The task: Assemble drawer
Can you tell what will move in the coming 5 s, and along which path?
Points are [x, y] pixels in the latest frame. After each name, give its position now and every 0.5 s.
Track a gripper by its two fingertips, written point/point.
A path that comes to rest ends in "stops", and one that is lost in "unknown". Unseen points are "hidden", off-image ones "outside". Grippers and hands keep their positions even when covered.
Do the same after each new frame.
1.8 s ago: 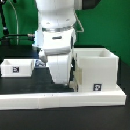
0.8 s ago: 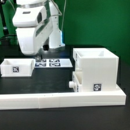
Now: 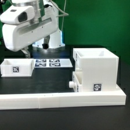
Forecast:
white drawer with knob: [17, 67] [17, 67] [17, 67] [17, 67] [17, 67] [17, 67] [17, 67] [19, 67] [20, 67] [23, 66] [28, 64]
gripper: [32, 56]/[44, 48] [25, 58]/[43, 54] [26, 58]/[44, 56] [23, 63]/[41, 62] [26, 69]/[43, 68] [23, 69]/[40, 68] [27, 69]/[44, 68] [28, 69]/[41, 68] [34, 68]/[35, 68] [34, 68]/[35, 68] [42, 61]/[43, 61]

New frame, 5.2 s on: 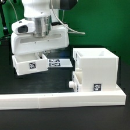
white drawer with knob: [30, 63] [34, 64] [40, 64] [44, 64] [45, 66] [47, 68] [49, 69] [58, 71] [62, 71] [66, 71] [69, 71]
gripper: [42, 62]/[43, 62] [41, 61]/[42, 61] [41, 61]/[41, 61] [38, 62]/[38, 62] [38, 64]/[38, 64] [40, 67]/[40, 66] [43, 68]/[43, 68] [51, 69]/[51, 69] [53, 70]/[53, 69] [58, 69]/[58, 69] [60, 69]/[60, 69]

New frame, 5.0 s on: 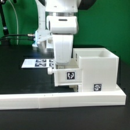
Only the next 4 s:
white drawer with knob: [69, 71] [69, 71] [69, 71] [69, 71] [69, 71] [71, 71] [81, 72] [86, 71] [90, 71]
gripper: [60, 69]/[60, 69] [59, 68]/[58, 62] [53, 55]/[53, 48] [44, 54]/[45, 47] [34, 69]/[34, 60] [43, 73]/[44, 63] [56, 72]/[58, 61] [67, 72]/[71, 62] [61, 68]/[66, 58]

